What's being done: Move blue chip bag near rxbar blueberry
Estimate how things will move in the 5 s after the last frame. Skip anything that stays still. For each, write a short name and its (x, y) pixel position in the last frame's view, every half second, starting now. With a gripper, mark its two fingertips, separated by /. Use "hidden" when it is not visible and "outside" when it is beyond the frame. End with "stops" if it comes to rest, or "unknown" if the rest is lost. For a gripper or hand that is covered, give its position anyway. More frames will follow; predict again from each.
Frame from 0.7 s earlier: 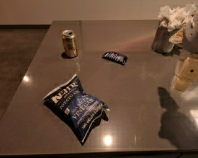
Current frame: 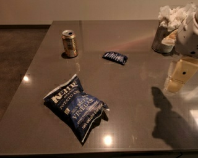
blue chip bag: (75, 107) (75, 107) (75, 107) (75, 107) (75, 107) (75, 106) (75, 103) (77, 97) (88, 84) (100, 72) (114, 64)
robot gripper with tan fingers: (168, 93)/(163, 42) (146, 98)/(142, 48) (124, 103)/(121, 53) (110, 115)/(109, 66) (96, 126)/(97, 79) (85, 132)/(88, 90) (82, 126)/(86, 99) (83, 118)/(86, 104) (92, 102)/(94, 92) (103, 87)/(104, 79) (115, 77)/(116, 70)

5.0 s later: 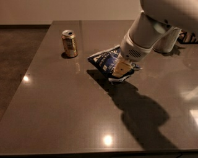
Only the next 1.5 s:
blue chip bag: (114, 64) (119, 63) (125, 62) (126, 64)
robot gripper with tan fingers: (115, 77)/(116, 70) (121, 75)/(121, 69) (126, 73)/(127, 67) (126, 75)/(127, 68)

